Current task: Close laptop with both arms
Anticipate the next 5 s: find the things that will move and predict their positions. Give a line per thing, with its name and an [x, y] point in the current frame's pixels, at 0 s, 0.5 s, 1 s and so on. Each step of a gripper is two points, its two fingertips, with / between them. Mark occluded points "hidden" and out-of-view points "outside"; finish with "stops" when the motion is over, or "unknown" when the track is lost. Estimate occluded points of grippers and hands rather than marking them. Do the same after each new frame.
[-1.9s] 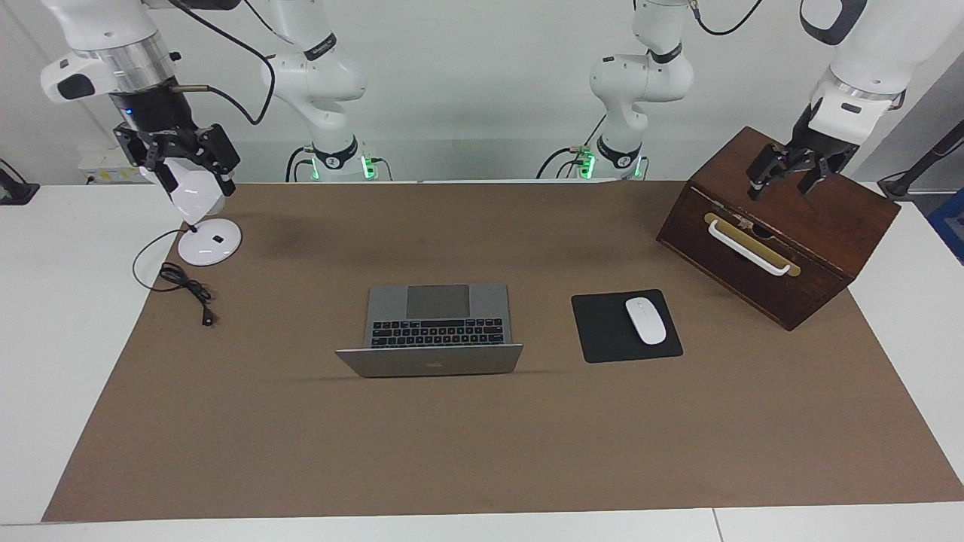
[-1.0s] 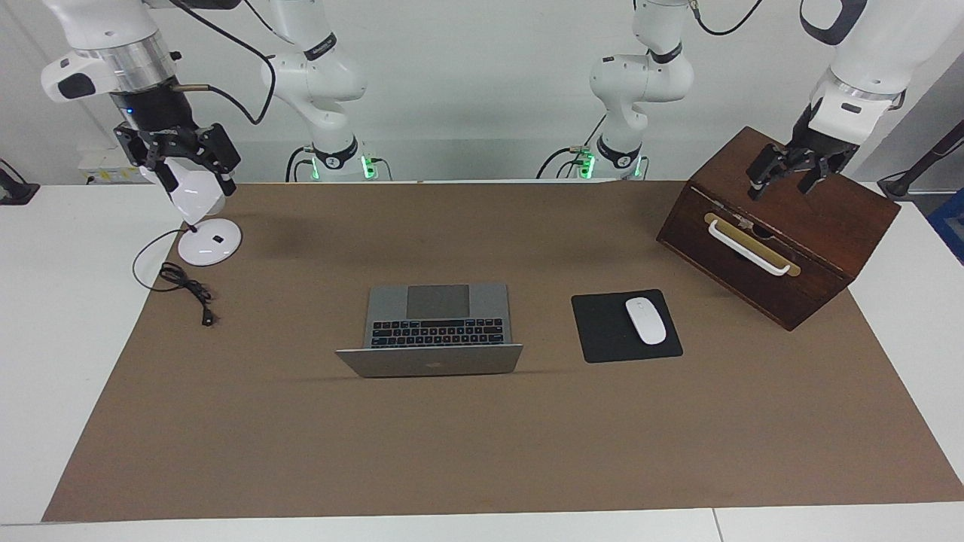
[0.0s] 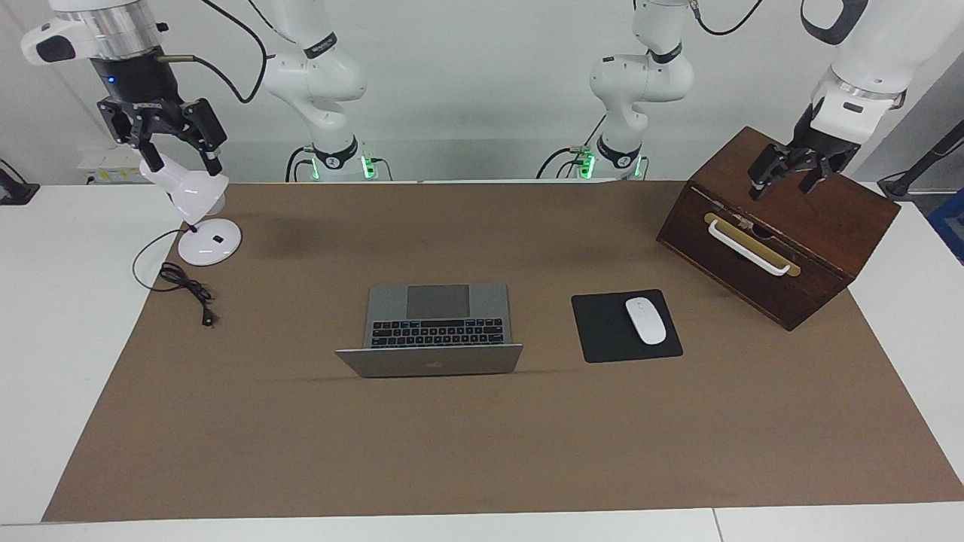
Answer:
robot's left gripper: [758, 195]/[804, 188] [758, 196]/[803, 189] [766, 200]/[790, 195] [778, 201]/[779, 201] [781, 222]/[782, 222] [715, 255]/[715, 255] [661, 266]/[661, 266] [611, 286]/[611, 286] [566, 296]/[567, 296] [520, 292]/[520, 292] [506, 297]/[506, 297]
robot's right gripper: [160, 170]/[215, 174] [163, 186]/[220, 186] [167, 224]/[222, 225] [154, 259]/[211, 260] [128, 313]/[189, 315] [105, 417]/[158, 419] [153, 471]/[164, 471] [246, 462]/[246, 462] [317, 449]/[317, 449] [391, 429]/[392, 429] [452, 404]/[452, 404]

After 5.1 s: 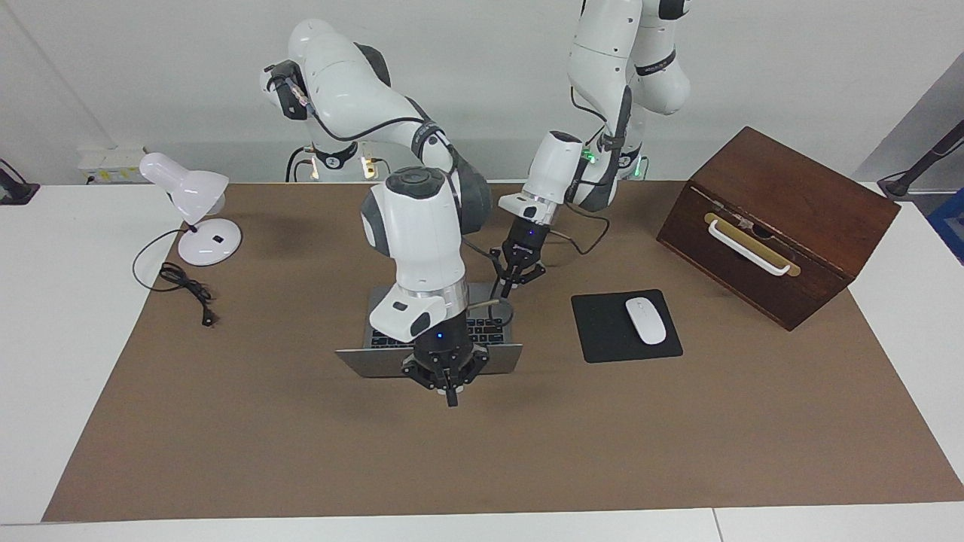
robot's right gripper: [452, 404]/[452, 404] [434, 408]/[434, 408] [418, 403]/[418, 403] [402, 383]/[403, 383] [403, 359]/[404, 359] [400, 344]/[400, 344] [404, 335]/[405, 335] [403, 334]/[404, 334] [403, 335]/[404, 335] [403, 336]/[404, 336] [406, 343]/[406, 343]

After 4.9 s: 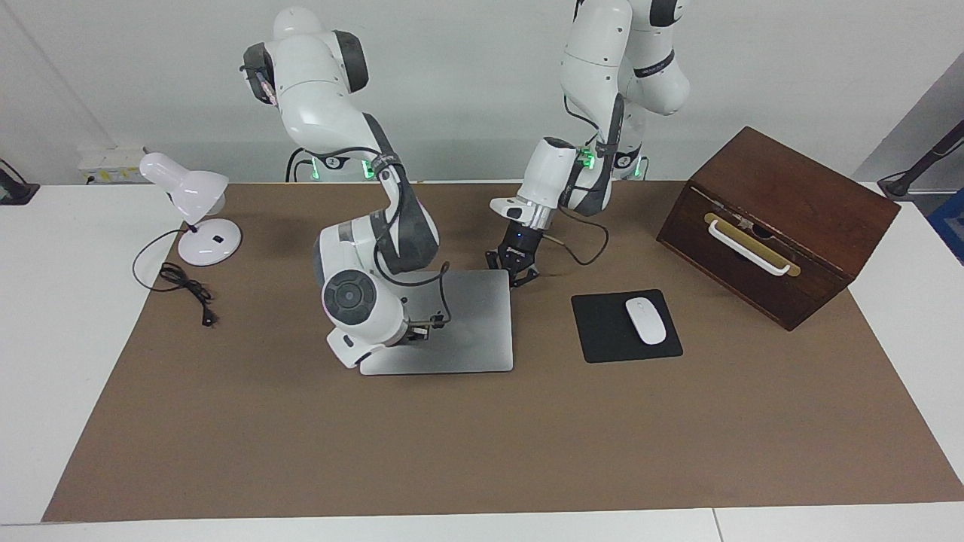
robot's left gripper: [499, 300]/[499, 301] [499, 300]/[499, 301] [499, 300]/[499, 301] [501, 301]/[501, 301] [519, 295]/[519, 295] [552, 260]/[553, 260] [617, 215]/[617, 215] [670, 196]/[695, 199] [724, 187]/[770, 186] [750, 177]/[797, 174] [742, 199]/[788, 195]
robot's right gripper: [404, 339]/[404, 339] [409, 360]/[409, 360] [352, 372]/[352, 372] [319, 379]/[344, 379] [293, 379]/[344, 378] [262, 374]/[315, 373] [235, 333]/[293, 334] [216, 255]/[277, 258] [234, 212]/[294, 213] [184, 204]/[242, 209] [163, 205]/[225, 205]

